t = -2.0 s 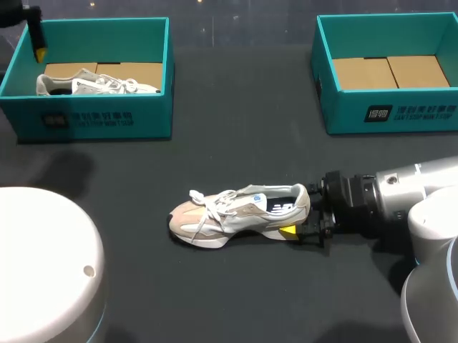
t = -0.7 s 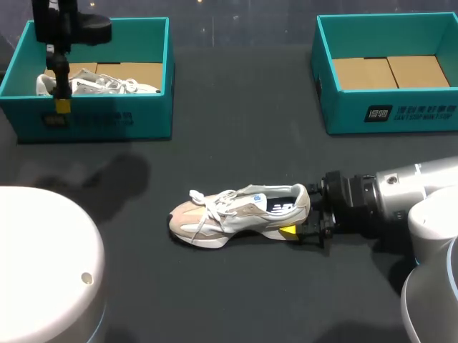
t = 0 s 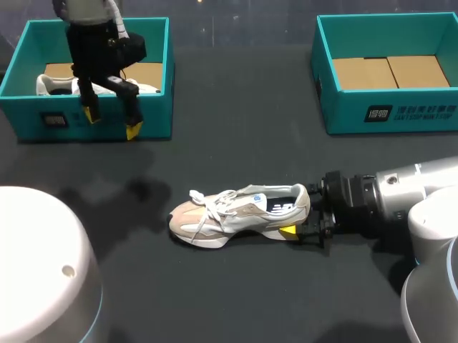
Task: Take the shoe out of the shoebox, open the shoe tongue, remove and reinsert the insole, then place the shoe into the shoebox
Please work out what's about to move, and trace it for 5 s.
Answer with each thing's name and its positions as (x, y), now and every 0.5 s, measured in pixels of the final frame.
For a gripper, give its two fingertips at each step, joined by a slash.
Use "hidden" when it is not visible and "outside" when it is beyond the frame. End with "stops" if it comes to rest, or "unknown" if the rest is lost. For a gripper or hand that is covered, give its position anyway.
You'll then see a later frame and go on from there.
robot's left gripper: (99, 123)/(132, 137) (95, 131)/(138, 138) (148, 171)/(194, 165) (164, 177)/(210, 171) (193, 178)/(237, 175) (215, 188)/(258, 187) (227, 185)/(268, 187) (234, 191)/(272, 195) (236, 199)/(269, 205) (232, 202)/(262, 210) (236, 201)/(252, 206)

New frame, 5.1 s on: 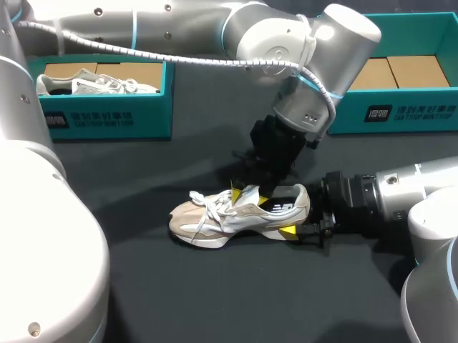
robot's left gripper: (235, 201)/(251, 205) (233, 199)/(242, 201) (221, 199)/(222, 199) (192, 205)/(194, 205) (162, 213)/(187, 211) (153, 214)/(184, 212) (178, 185)/(212, 185) (217, 169)/(243, 178) (243, 166)/(243, 166) (266, 162)/(266, 162) (265, 182)/(265, 182)

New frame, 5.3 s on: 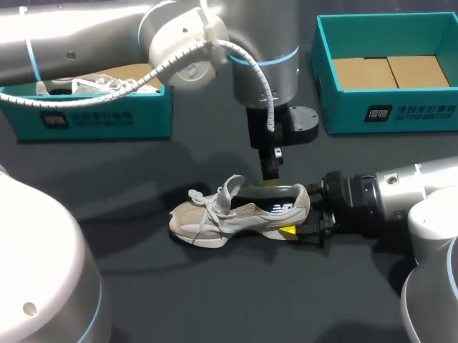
blue and black insole: (245, 213) (245, 213) (245, 213) (245, 213) (245, 213) (245, 214) (245, 214) (244, 213) (244, 211) (243, 205) (246, 200)
robot's left gripper: (271, 185)/(271, 185) (273, 194)/(273, 194) (271, 208)/(271, 208) (262, 215)/(262, 215) (253, 221)/(253, 221) (253, 220)/(254, 229) (252, 220)/(254, 228) (252, 219)/(252, 220) (247, 212)/(247, 213) (240, 206)/(240, 207) (248, 200)/(248, 201)

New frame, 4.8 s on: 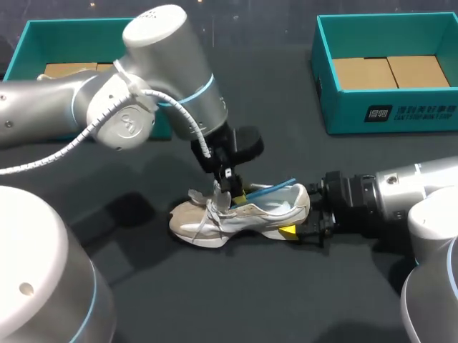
blue and black insole: (242, 202) (253, 197) (256, 197) (258, 198) (259, 196) stops
robot's left gripper: (242, 201)/(242, 202) (258, 195)/(258, 196) (268, 187)/(270, 201) (272, 191)/(273, 207) (279, 193)/(280, 194) (280, 186)/(281, 187) (279, 182)/(282, 199) (278, 183)/(281, 200) (277, 182)/(281, 201) (279, 184)/(286, 209) (281, 188)/(286, 205)

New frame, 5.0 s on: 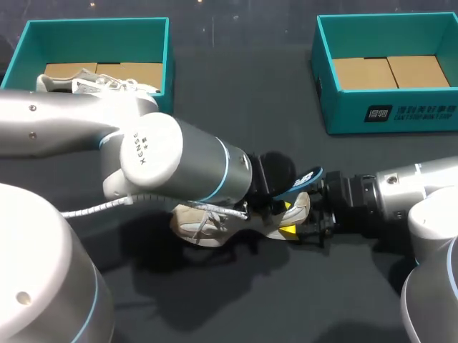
blue and black insole: (262, 196) (262, 196) (261, 195) (275, 187) (298, 177) (300, 164) (306, 134) (298, 124) (272, 124) (256, 128) (242, 135)
robot's left gripper: (281, 188)/(286, 205) (283, 187)/(288, 203) (283, 189)/(287, 200) (296, 186)/(297, 188) (323, 169)/(323, 171) (325, 158)/(326, 160) (332, 120)/(333, 121) (320, 108)/(321, 109) (287, 105)/(288, 106) (270, 109)/(271, 110) (257, 113)/(258, 114)

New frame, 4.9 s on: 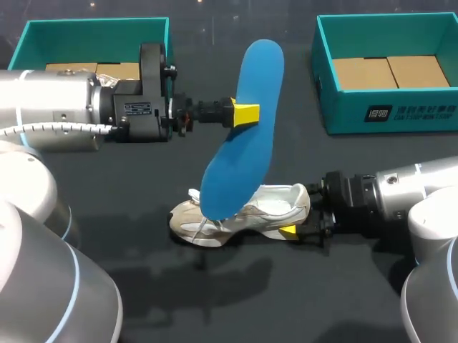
blue and black insole: (243, 134) (238, 139) stops
robot's left gripper: (259, 112)/(259, 113) (251, 119)/(251, 120) (249, 120)/(249, 121) stops
robot's right gripper: (281, 231)/(280, 203) (281, 231)/(280, 203) (282, 230)/(281, 199) (293, 228)/(292, 198) (302, 219)/(301, 191) (301, 214)/(300, 184) (299, 216)/(299, 186) (289, 209)/(288, 175) (281, 194)/(279, 161) (271, 198)/(266, 166) (263, 200)/(259, 175)

